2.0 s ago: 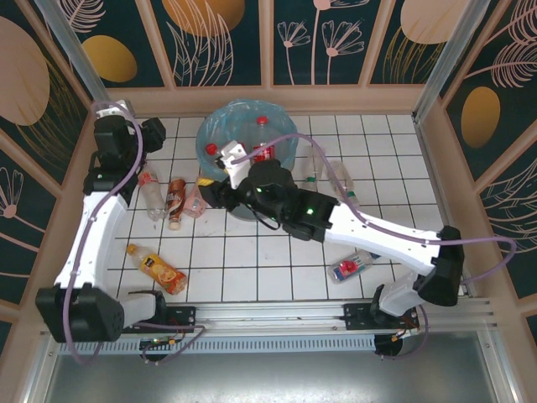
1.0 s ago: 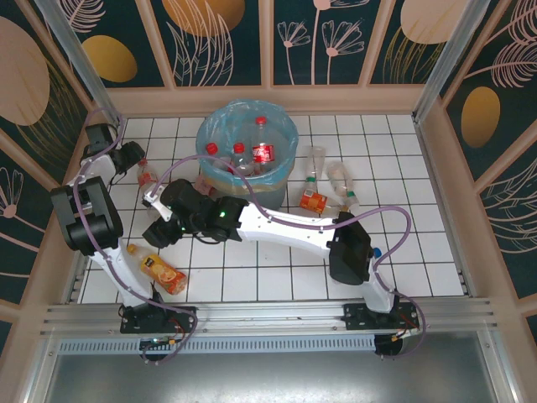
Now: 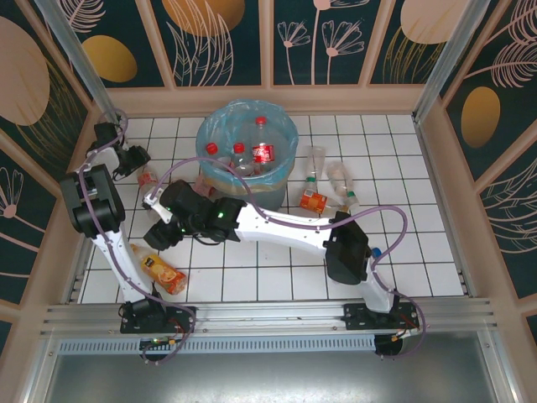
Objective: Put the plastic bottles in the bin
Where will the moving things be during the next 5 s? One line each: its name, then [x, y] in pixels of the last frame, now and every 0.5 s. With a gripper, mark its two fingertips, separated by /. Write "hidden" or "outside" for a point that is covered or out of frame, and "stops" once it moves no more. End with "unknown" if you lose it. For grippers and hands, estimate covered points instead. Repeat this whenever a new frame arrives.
clear bottle with red label: [151, 191] [154, 191] [139, 162] [148, 124] [197, 94] [254, 120] [252, 145] [252, 147] [252, 148] [256, 146] [261, 145]
robot's left gripper: [135, 166]/[145, 159] [140, 164]/[145, 160] [117, 129]/[123, 125] [93, 83]/[101, 78] [162, 28]/[172, 27] [249, 72]/[257, 74] [251, 117]/[258, 119] [247, 119]/[254, 122] [246, 127]/[254, 131] [232, 123]/[247, 128] [248, 101]/[260, 103]
robot's right gripper: [149, 236]/[162, 221] [150, 239]/[163, 224] [156, 231]/[169, 216] [190, 174]/[209, 158] [243, 148]/[265, 137] [250, 149]/[272, 139] [252, 155]/[274, 145] [253, 155]/[274, 145] [253, 155]/[275, 145] [254, 154]/[275, 144] [270, 131]/[288, 127]

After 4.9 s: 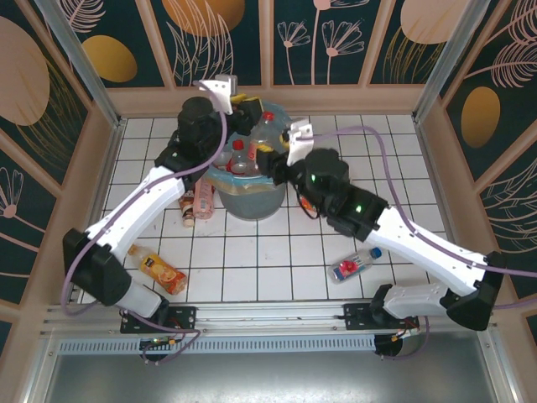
clear bottle with red label: [261, 144] [261, 146] [262, 148] [256, 156] [250, 165] [248, 169] [249, 171] [250, 174] [250, 175] [249, 171] [248, 169]
robot's left gripper: [245, 96]/[258, 98] [227, 110]/[236, 110] [199, 129]/[210, 130] [205, 142]/[216, 143] [205, 140]/[213, 140] [204, 139]/[212, 138] [204, 138]/[213, 137] [205, 137]/[216, 136] [176, 135]/[192, 132] [152, 203]/[174, 192] [132, 236]/[146, 217]
robot's right gripper: [261, 145]/[281, 138] [282, 104]/[291, 104] [269, 108]/[276, 108] [258, 117]/[265, 117] [246, 125]/[255, 124] [235, 150]/[244, 148] [241, 162]/[250, 160] [238, 163]/[250, 159] [226, 140]/[244, 133] [192, 183]/[208, 165] [180, 219]/[192, 201]

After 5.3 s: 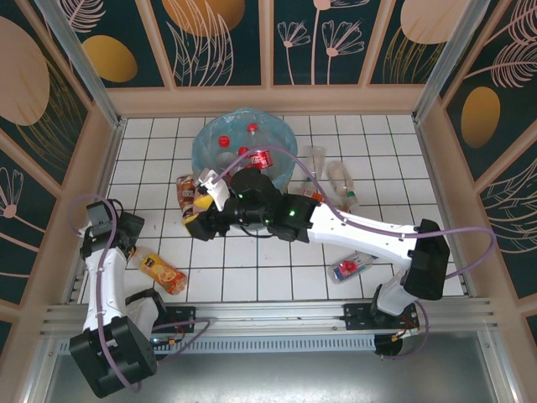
orange juice bottle with yellow cap: [159, 269] [159, 269] [165, 272] [170, 274] [173, 273] [176, 273] [179, 273] [155, 223] [130, 173] [156, 137] [228, 142]
robot's left gripper: [124, 246]/[134, 223] [127, 250]/[136, 228] [135, 249]/[143, 228] [144, 251]/[150, 236] [145, 250]/[151, 233] [151, 250]/[159, 233] [152, 249]/[159, 238] [142, 237]/[146, 229] [66, 164]/[72, 155] [109, 71]/[116, 65] [219, 75]/[228, 74]
robot's right gripper: [185, 223]/[196, 205] [188, 218]/[199, 200] [185, 219]/[196, 203] [182, 225]/[194, 209] [183, 224]/[195, 209] [183, 224]/[194, 208] [183, 224]/[194, 208] [184, 222]/[195, 207] [192, 175]/[206, 159] [239, 131]/[259, 120] [255, 135]/[276, 126]

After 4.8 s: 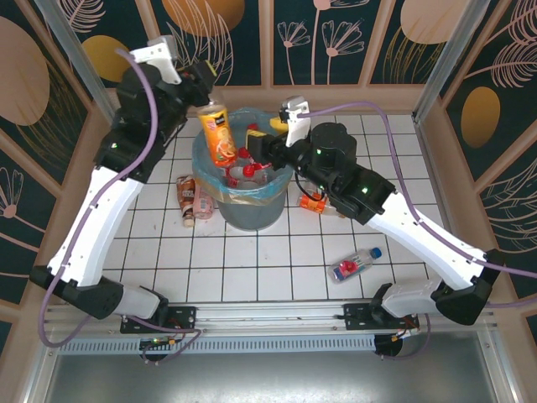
orange juice bottle with yellow cap: [216, 128] [248, 165] [246, 168] [237, 168] [241, 171] [242, 173] [238, 178] [235, 184] [236, 184] [236, 184] hidden
robot's left gripper: [195, 66]/[204, 63] [245, 114]/[253, 114] [242, 123]/[249, 124] [236, 122]/[244, 124] [222, 120]/[244, 126] [186, 116]/[213, 120] [182, 138]/[207, 139] [170, 149]/[195, 146] [159, 155]/[185, 150] [199, 116]/[224, 125] [275, 139]/[295, 157]
robot's right gripper: [250, 132]/[271, 123] [264, 140]/[286, 132] [265, 146]/[287, 138] [266, 146]/[288, 137] [266, 146]/[288, 138] [249, 133]/[260, 129] [240, 151]/[245, 150] [235, 169]/[240, 167] [230, 158]/[244, 152] [338, 132]/[359, 137] [362, 193]/[371, 205]

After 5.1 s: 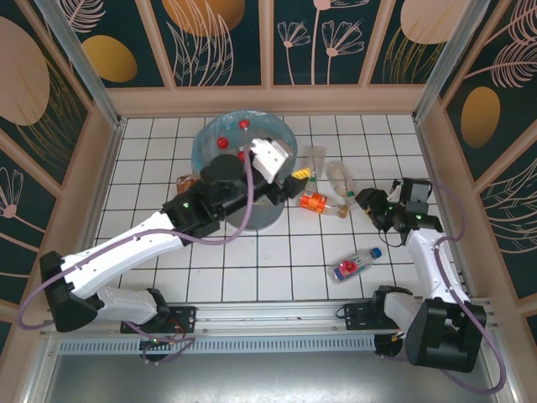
clear bottle with white cap: [341, 183] [341, 183] [341, 183] [341, 183] [340, 181] [339, 180] [340, 180] [339, 178] [338, 175] [336, 170] [335, 165]
robot's left gripper: [289, 148]/[307, 167] [303, 158]/[321, 178] [303, 159]/[321, 179] [302, 158]/[320, 178] [302, 159]/[320, 179] [302, 159]/[320, 179] [302, 158]/[320, 179] [301, 158]/[320, 178] [300, 159]/[320, 179] [300, 159]/[319, 179] [296, 159]/[316, 178]
robot's right gripper: [357, 198]/[365, 209] [354, 198]/[360, 212] [351, 199]/[354, 215] [351, 197]/[352, 212] [351, 199]/[350, 207] [355, 192]/[356, 205] [355, 196]/[357, 211] [352, 189]/[354, 204] [347, 184]/[351, 200] [344, 183]/[360, 197] [337, 185]/[356, 192]

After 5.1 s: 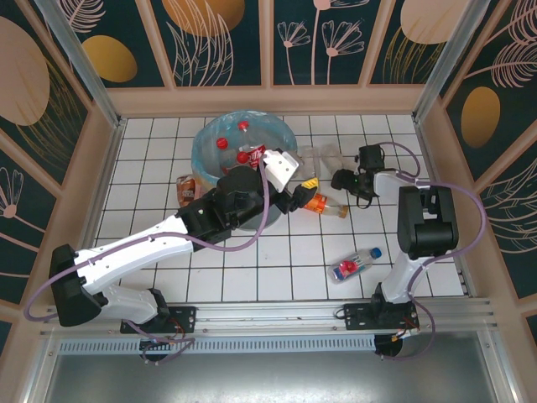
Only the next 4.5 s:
clear bottle with white cap: [335, 164] [334, 162] [339, 153] [304, 148] [269, 144] [268, 152] [273, 159] stops
robot's left gripper: [295, 159]/[315, 179] [294, 162]/[314, 182] [281, 154]/[303, 174] [216, 134]/[245, 141] [182, 137]/[213, 139] [184, 138]/[216, 141] [187, 140]/[218, 143] [187, 144]/[218, 147] [144, 144]/[169, 137] [176, 139]/[199, 137]
robot's right gripper: [336, 183]/[356, 190] [341, 180]/[361, 182] [342, 177]/[352, 177] [315, 141]/[327, 140] [262, 151]/[275, 146] [258, 148]/[279, 140] [262, 140]/[276, 136] [261, 139]/[274, 135] [265, 124]/[286, 119] [354, 173]/[378, 185]

